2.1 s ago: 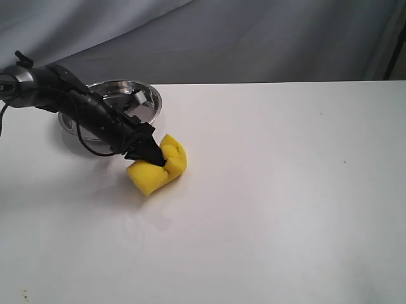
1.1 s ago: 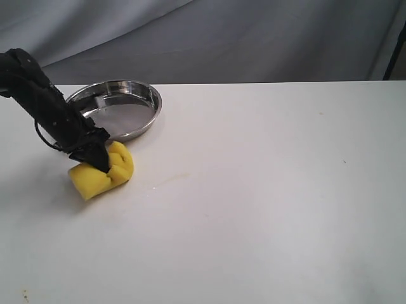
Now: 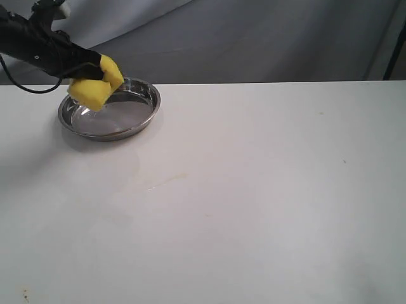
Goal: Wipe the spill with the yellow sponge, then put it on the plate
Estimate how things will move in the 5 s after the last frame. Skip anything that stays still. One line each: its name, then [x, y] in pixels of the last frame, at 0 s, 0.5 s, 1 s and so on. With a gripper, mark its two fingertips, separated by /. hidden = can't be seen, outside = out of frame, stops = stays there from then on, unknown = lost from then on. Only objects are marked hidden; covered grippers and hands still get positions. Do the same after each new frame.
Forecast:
yellow sponge: [95, 83] [107, 98] [101, 101] stops
round metal plate: [109, 109] [109, 109] [105, 109] [99, 108] stops
robot's left gripper: [103, 78]/[105, 78] [117, 85]/[120, 85] [108, 94]/[124, 96] [98, 70]/[138, 75] [66, 12]/[113, 25] outside outside outside outside outside outside

